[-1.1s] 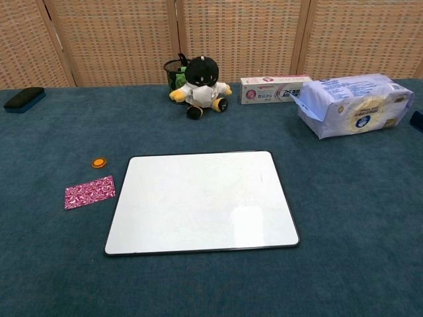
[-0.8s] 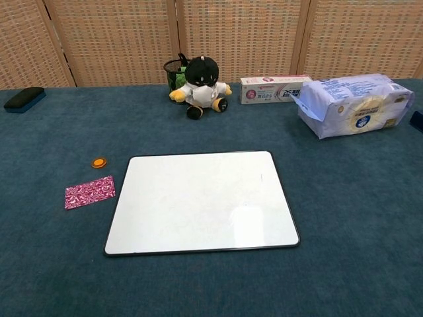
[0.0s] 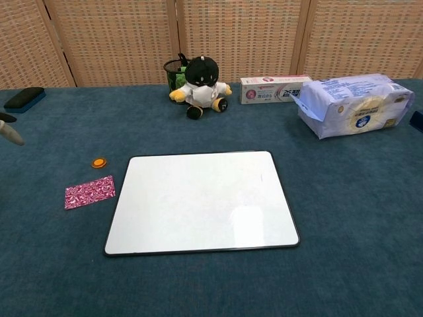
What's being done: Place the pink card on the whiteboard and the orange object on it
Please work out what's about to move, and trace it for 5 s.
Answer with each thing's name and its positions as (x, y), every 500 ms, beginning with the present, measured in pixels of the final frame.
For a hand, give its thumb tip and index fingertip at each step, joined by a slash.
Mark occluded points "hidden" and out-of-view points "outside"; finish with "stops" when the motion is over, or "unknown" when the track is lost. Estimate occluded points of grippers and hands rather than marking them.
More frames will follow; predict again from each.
pink patterned card: (90, 192) (90, 192) (90, 192) (90, 192) (90, 192) (89, 191) (82, 181) (93, 164) (135, 169) (176, 190) (182, 198)
five-fingered robot hand: (0, 181)/(23, 144) (52, 198)/(69, 158) (73, 206)/(83, 170) (81, 207)/(87, 176) (83, 207)/(88, 181) (81, 206)/(87, 181) (74, 195)/(79, 171) (82, 177)/(88, 156) (120, 178)/(131, 153) (159, 198)/(179, 156) (138, 177)/(162, 124)

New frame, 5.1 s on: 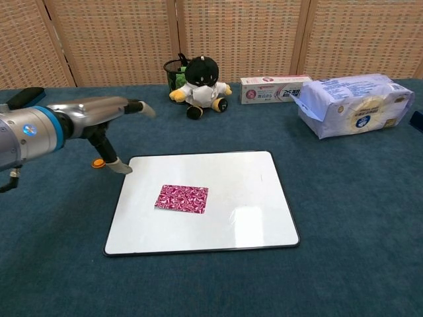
round orange magnet: (99, 162) (99, 162) (99, 162) (99, 162) (99, 162) (98, 162) (104, 155) (139, 159) (179, 195) (175, 195) (179, 198)
five-fingered robot hand: (131, 171)/(155, 116) (84, 160)/(100, 137) (86, 171)/(100, 150) (91, 168)/(104, 151) (94, 171)/(104, 157) (94, 169)/(102, 157) (101, 161)/(108, 149) (134, 166)/(145, 153) (173, 203)/(186, 187) (170, 205)/(180, 187) (161, 192)/(192, 124)

